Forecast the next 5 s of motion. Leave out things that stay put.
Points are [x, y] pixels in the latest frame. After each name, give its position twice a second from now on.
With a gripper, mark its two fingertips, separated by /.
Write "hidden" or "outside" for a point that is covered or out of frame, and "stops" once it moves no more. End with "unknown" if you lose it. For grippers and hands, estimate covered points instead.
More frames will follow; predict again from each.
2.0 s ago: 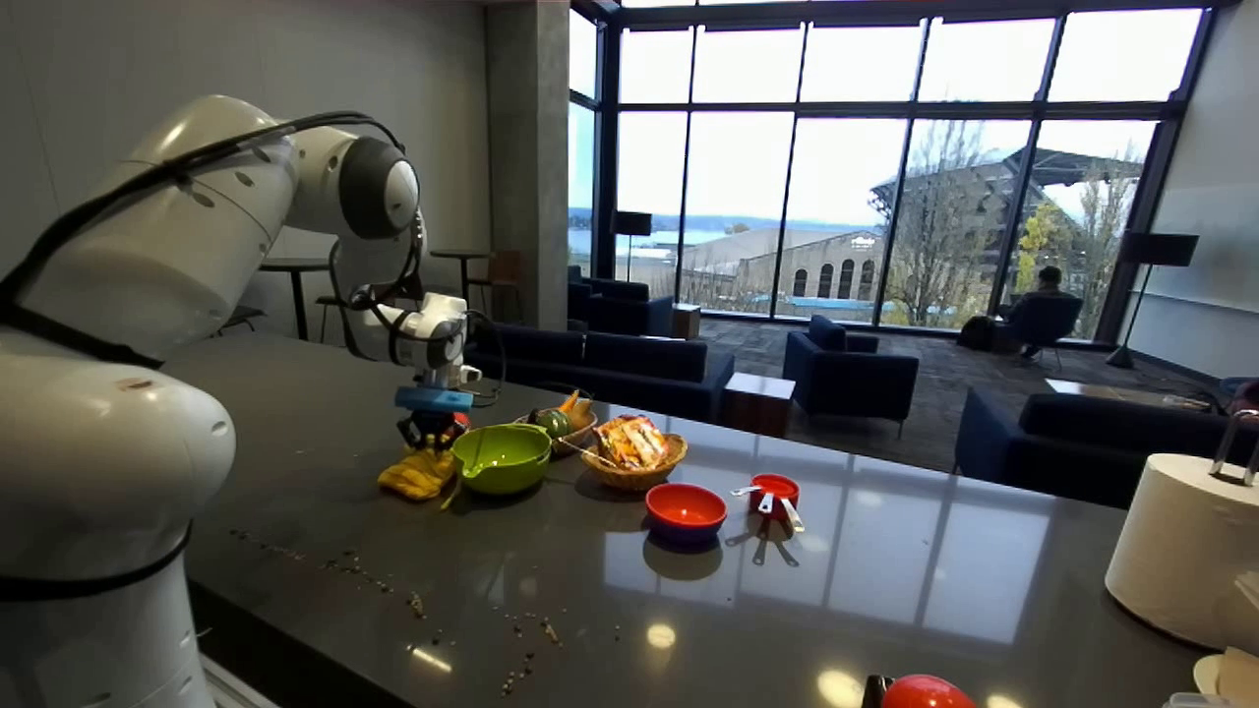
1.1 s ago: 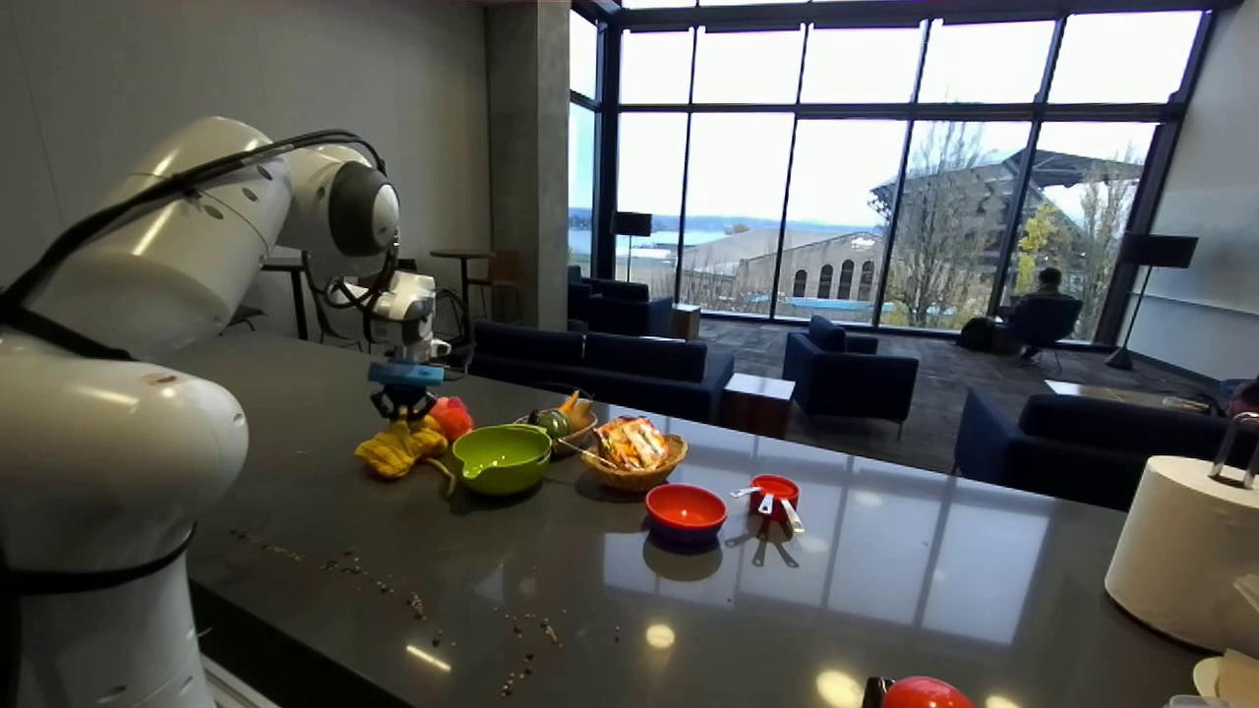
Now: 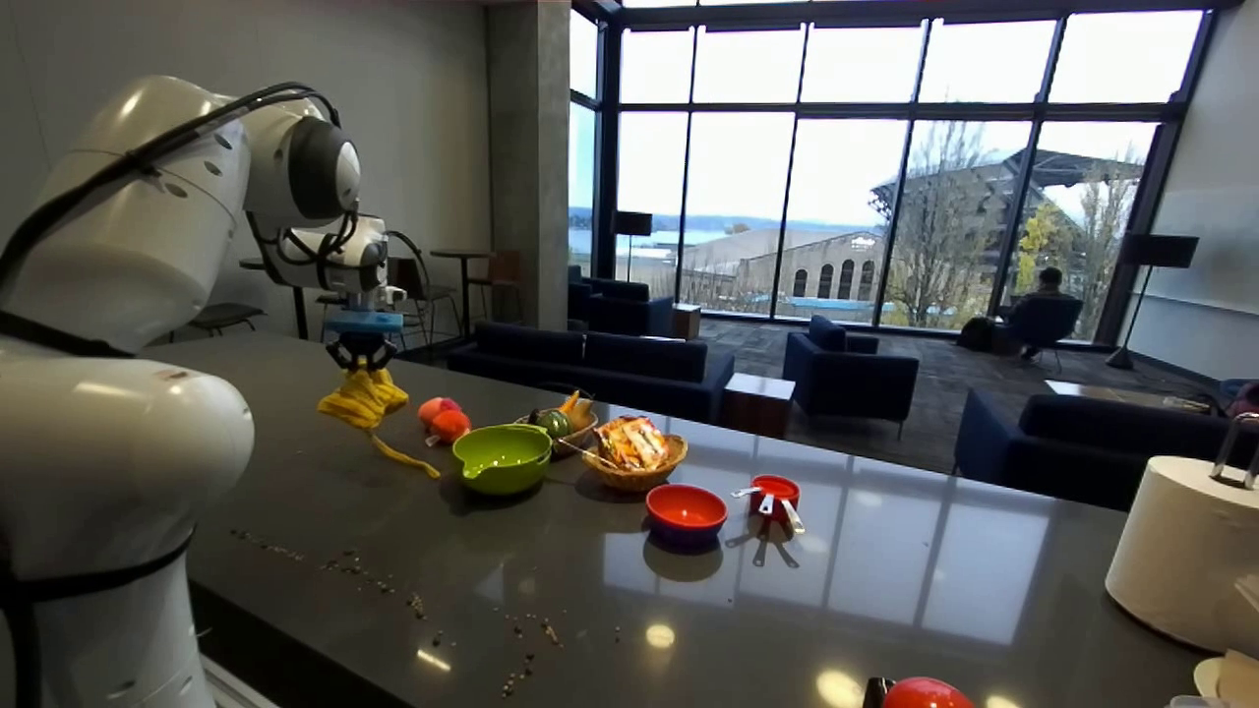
yellow knitted cloth: [364, 403] [362, 398] [362, 397] [363, 402] [366, 419] [366, 444] stops
gripper: [367, 386]/[359, 386] [365, 380]/[357, 380] [365, 381]/[357, 381] [366, 380]/[358, 380] [377, 377]/[352, 377] [401, 369]/[357, 369] [426, 365]/[384, 366] [443, 368]/[401, 369] [446, 377]/[406, 379] [431, 390]/[392, 391] [400, 405]/[361, 400]

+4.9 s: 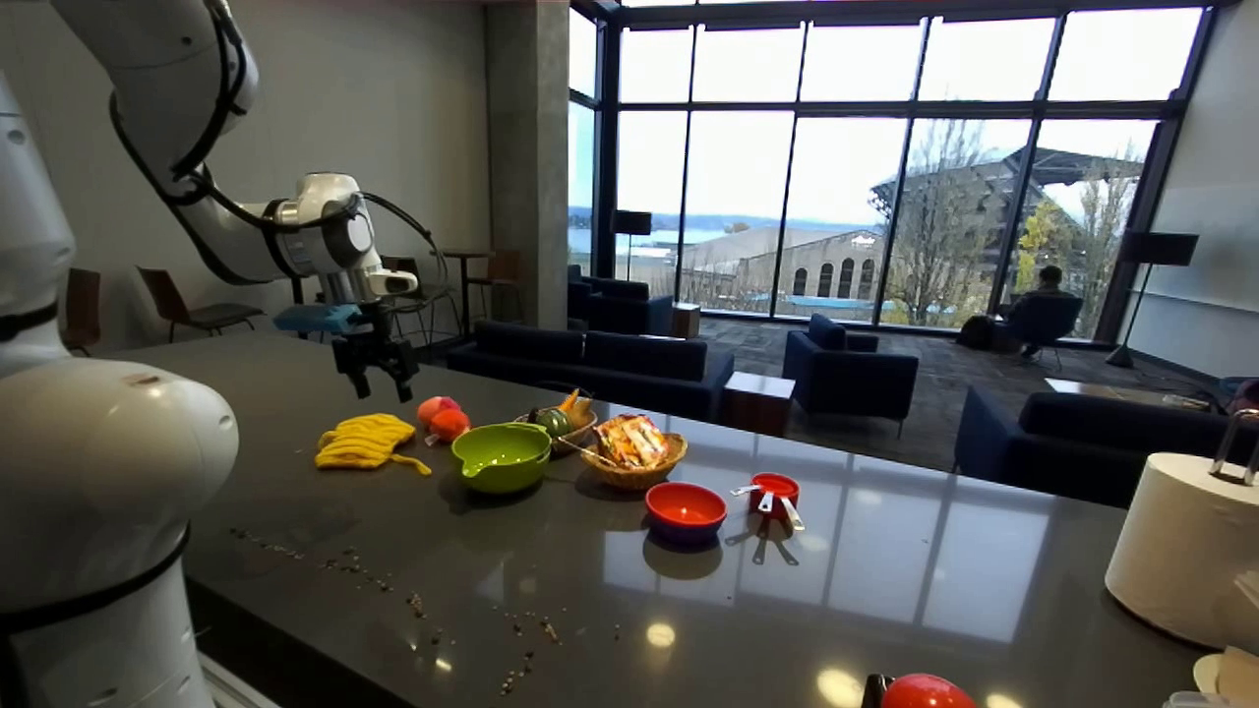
gripper: [407, 402]/[367, 399] [395, 417]/[354, 411] [418, 433]/[378, 427] [436, 438]/[399, 429] [419, 439]/[385, 425] [386, 442]/[352, 427] [372, 456]/[337, 444] [370, 454]/[353, 451] [365, 448]/[358, 447] [376, 436]/[370, 435] [365, 443]/[359, 442]

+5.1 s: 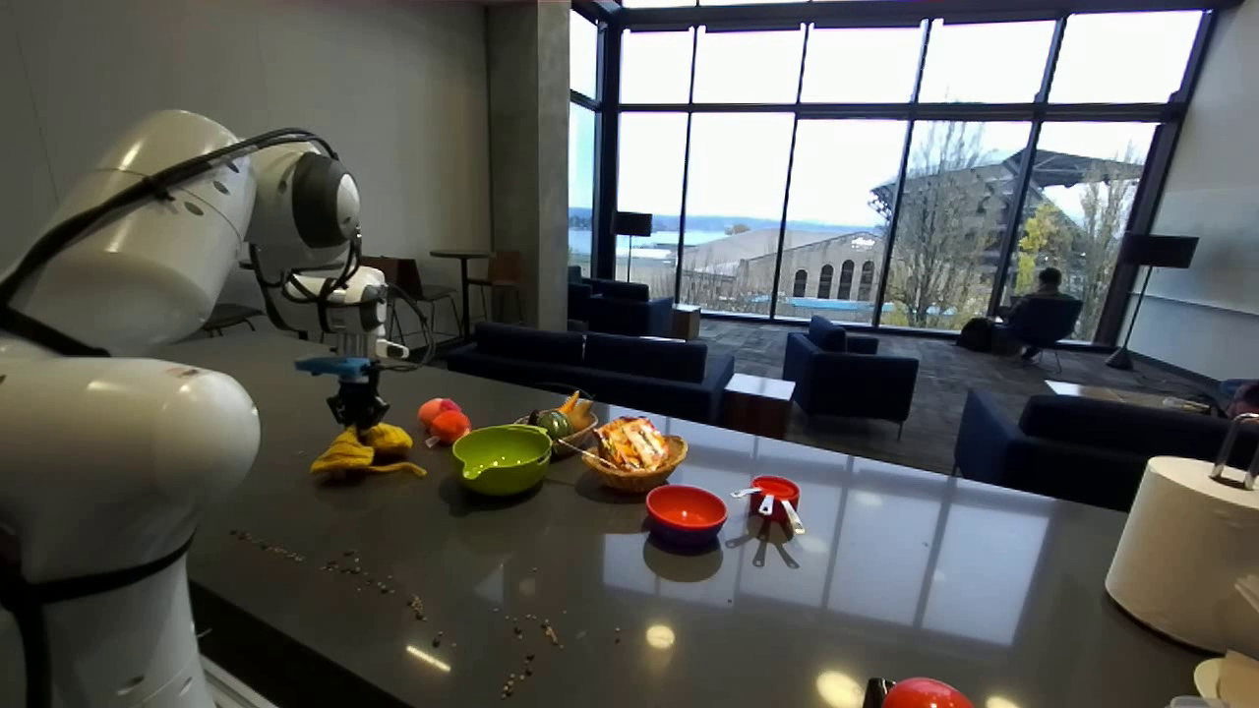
yellow knitted cloth: [362, 450] [316, 458] [277, 471] [250, 492] [237, 500] [240, 510] [244, 521] [261, 536] [281, 550] [324, 564] [373, 583]
brown crumbs: [437, 608] [437, 608] [437, 608] [437, 608] [437, 608] [437, 608] [437, 608] [440, 610] [444, 612] [456, 618] [474, 628]
gripper: [361, 445]/[355, 444] [315, 456]/[309, 454] [264, 471]/[258, 469] [228, 497]/[223, 494] [204, 499]/[199, 497] [215, 529]/[210, 526] [229, 534]/[225, 531] [247, 546]/[242, 543] [275, 559]/[270, 555] [323, 569]/[317, 565] [377, 586]/[370, 582]

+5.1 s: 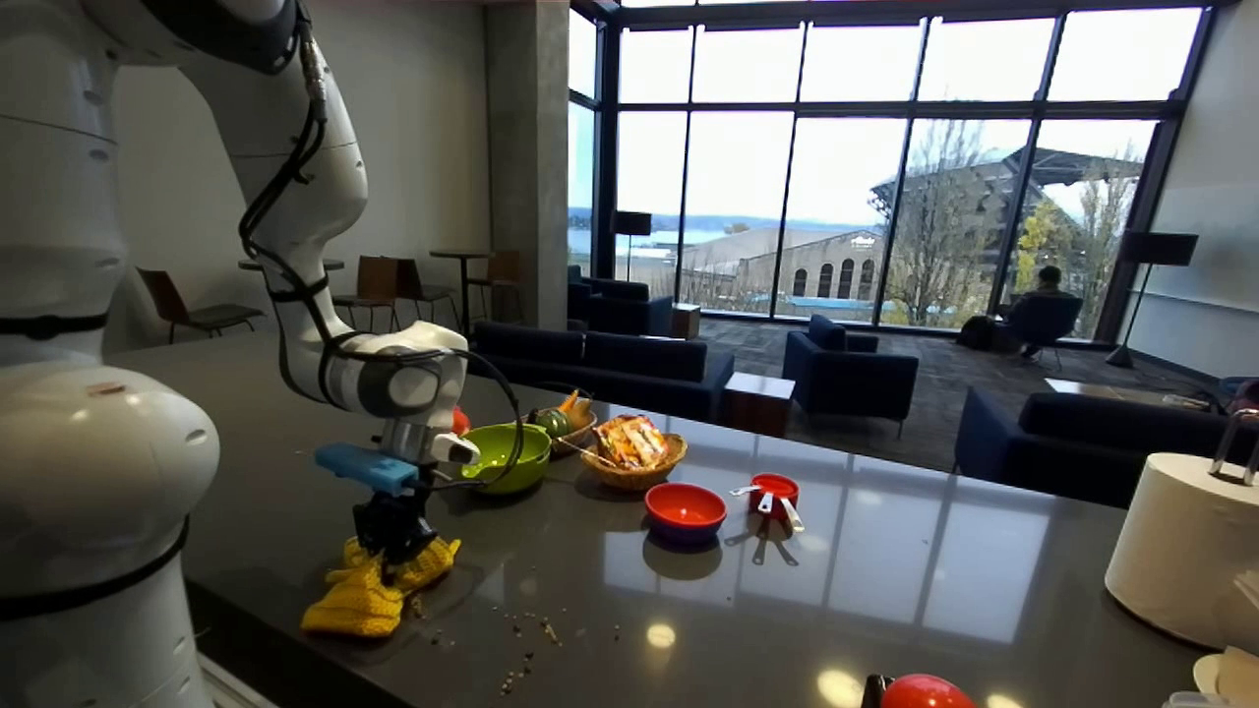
yellow knitted cloth: [380, 586] [415, 599] [453, 617] [503, 647] [538, 654] [528, 593] [474, 521] [417, 495] [364, 494] [332, 524] [324, 547]
brown crumbs: [476, 629] [495, 638] [519, 646] [549, 663] [562, 674] stops
gripper: [384, 587]/[376, 584] [422, 602]/[414, 599] [462, 619]/[454, 616] [520, 658]/[511, 655] [551, 672]/[541, 669] [538, 584]/[530, 583] [473, 504]/[466, 504] [419, 470]/[412, 470] [362, 482]/[356, 481] [327, 524]/[321, 522] [315, 563]/[309, 560]

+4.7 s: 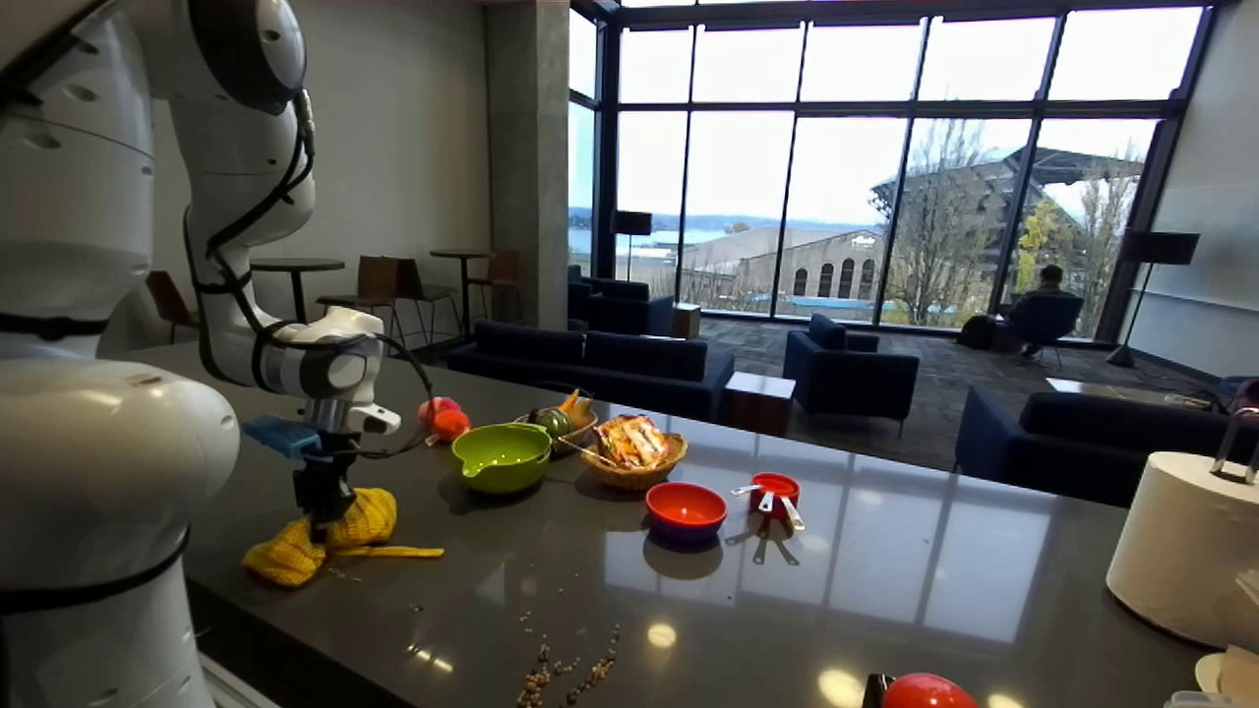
yellow knitted cloth: [323, 537] [324, 555] [390, 585] [452, 619] [476, 634] [437, 585] [399, 536] [357, 492] [324, 466] [311, 463] [311, 466]
gripper: [317, 543]/[312, 539] [324, 574]/[318, 571] [385, 597]/[378, 594] [466, 634]/[458, 631] [504, 676]/[496, 672] [492, 616]/[485, 613] [417, 530]/[411, 529] [350, 480]/[344, 479] [322, 454]/[315, 452] [308, 455]/[300, 453] [309, 457]/[302, 456]

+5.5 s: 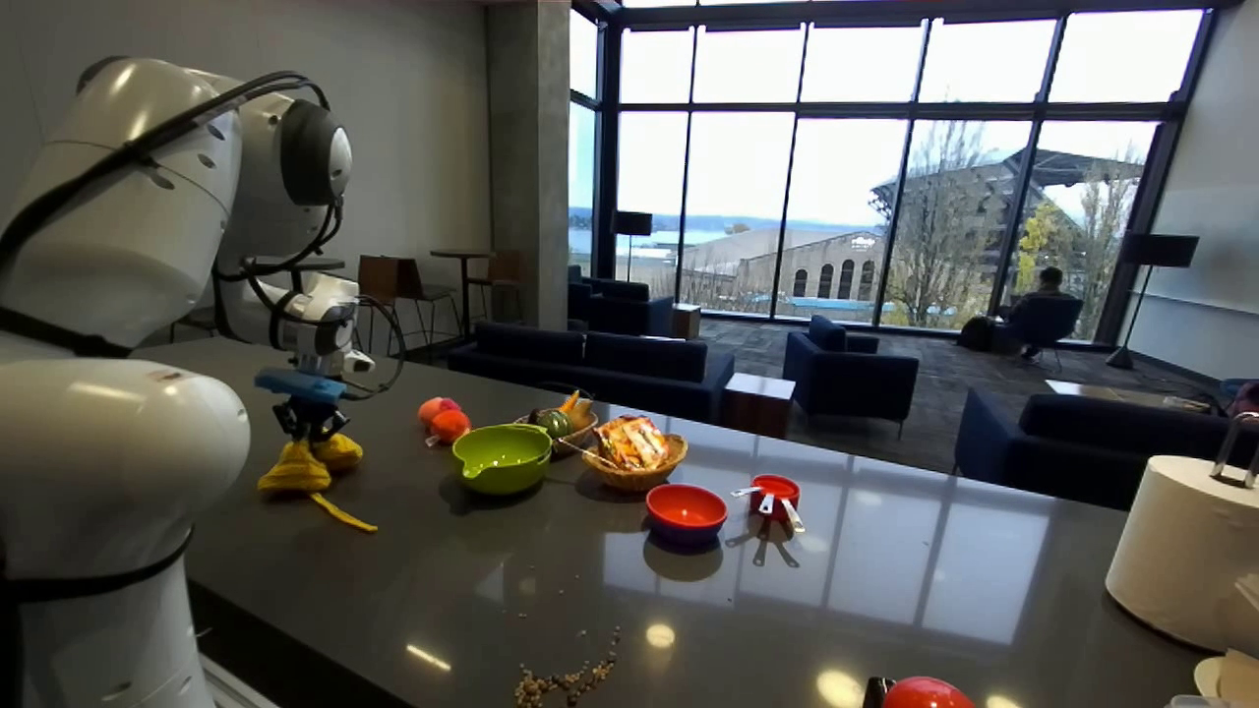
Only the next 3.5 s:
gripper: [309, 457]/[302, 456] [316, 457]/[308, 455] [336, 449]/[305, 442] [346, 447]/[305, 435] [335, 468]/[295, 455] [341, 475]/[303, 459] [358, 456]/[318, 440] [376, 449]/[324, 439]

